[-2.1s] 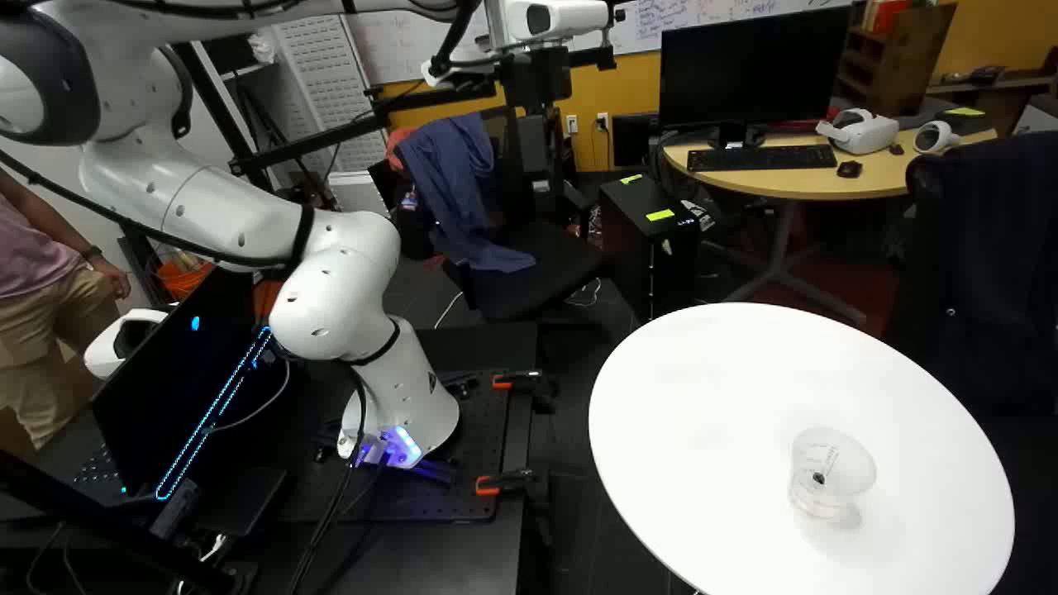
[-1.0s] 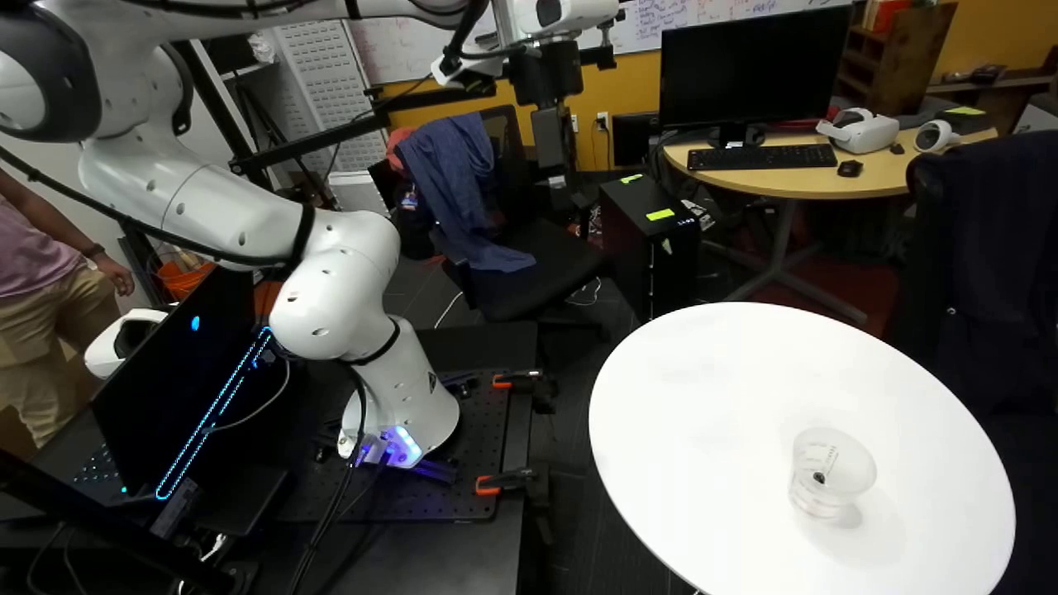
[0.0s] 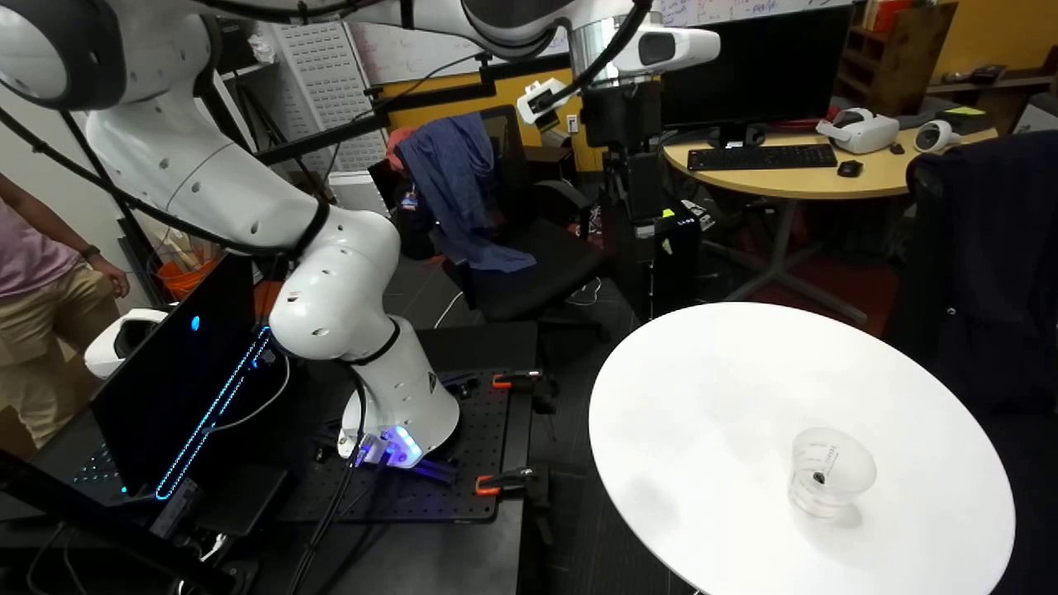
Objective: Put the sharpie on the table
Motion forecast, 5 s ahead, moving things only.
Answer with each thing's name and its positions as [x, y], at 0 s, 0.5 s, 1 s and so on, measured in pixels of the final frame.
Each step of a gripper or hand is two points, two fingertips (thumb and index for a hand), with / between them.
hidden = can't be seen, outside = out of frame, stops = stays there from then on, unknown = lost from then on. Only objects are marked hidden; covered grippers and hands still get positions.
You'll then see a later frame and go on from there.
gripper: [648, 258]/[628, 240] [685, 278]/[656, 258] [731, 311]/[691, 286] [749, 341]/[700, 311] [768, 360]/[713, 327] [794, 373]/[735, 338] [794, 375]/[734, 341] [795, 380]/[735, 346] [806, 403]/[741, 366] [809, 421]/[763, 396] [822, 420]/[769, 394]

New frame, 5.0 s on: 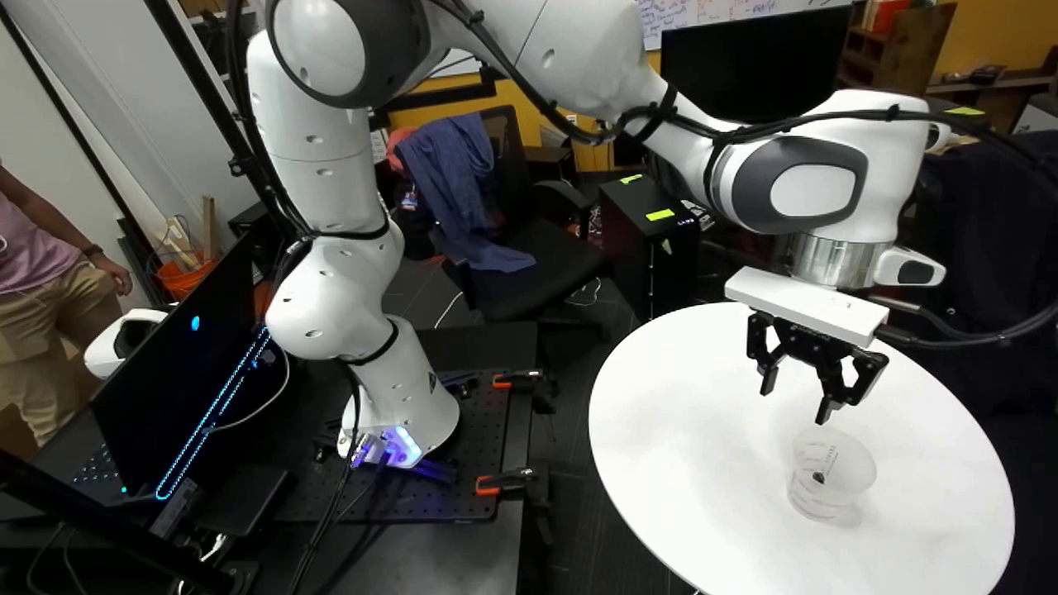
gripper: [822, 420]/[769, 394] [827, 426]/[780, 404] [829, 453]/[787, 431] [836, 459]/[797, 439] [851, 468]/[811, 449] [863, 473]/[821, 452] [861, 483]/[821, 462] [855, 496]/[817, 474] [837, 495]/[824, 487] [841, 486]/[829, 479] [828, 471]/[816, 464]

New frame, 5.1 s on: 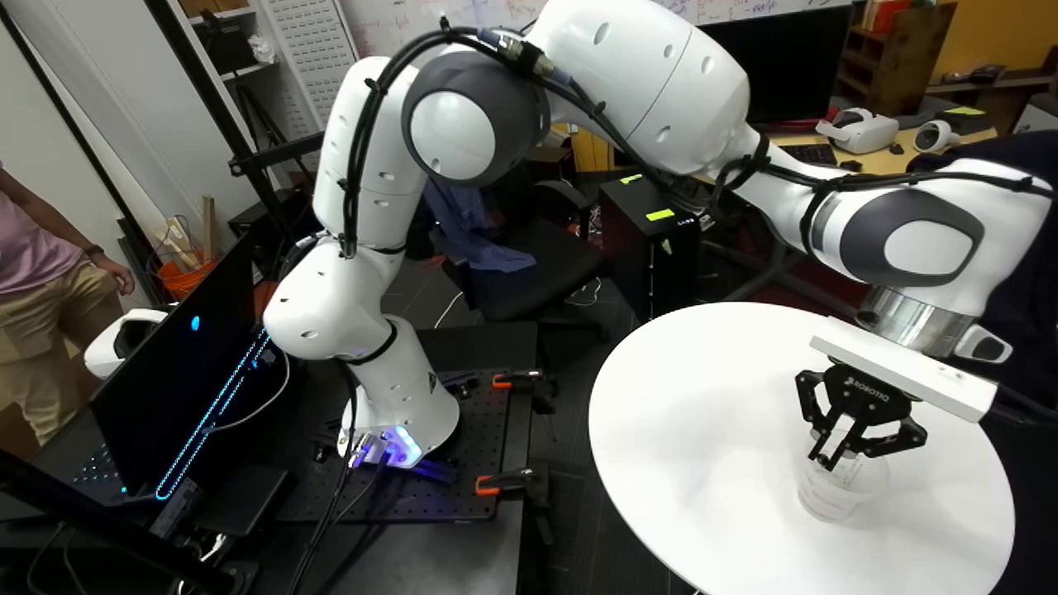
white marker with black cap: [828, 448] [834, 426] [841, 405] [834, 373] [825, 340] [800, 327] [789, 344] [789, 364] [795, 372] [769, 402] [765, 400]
human hand on the left: outside outside outside outside [3, 205]/[15, 226] [5, 213]/[18, 233] [12, 225]/[31, 240] [22, 233]/[43, 248] stops
gripper: [829, 466]/[817, 459] [837, 452]/[823, 444] [842, 422]/[828, 416] [847, 386]/[834, 382] [827, 351]/[815, 348] [801, 335]/[791, 333] [793, 349]/[783, 347] [792, 372]/[782, 370] [800, 379]/[788, 377] [824, 380]/[777, 371] [835, 378]/[770, 366]

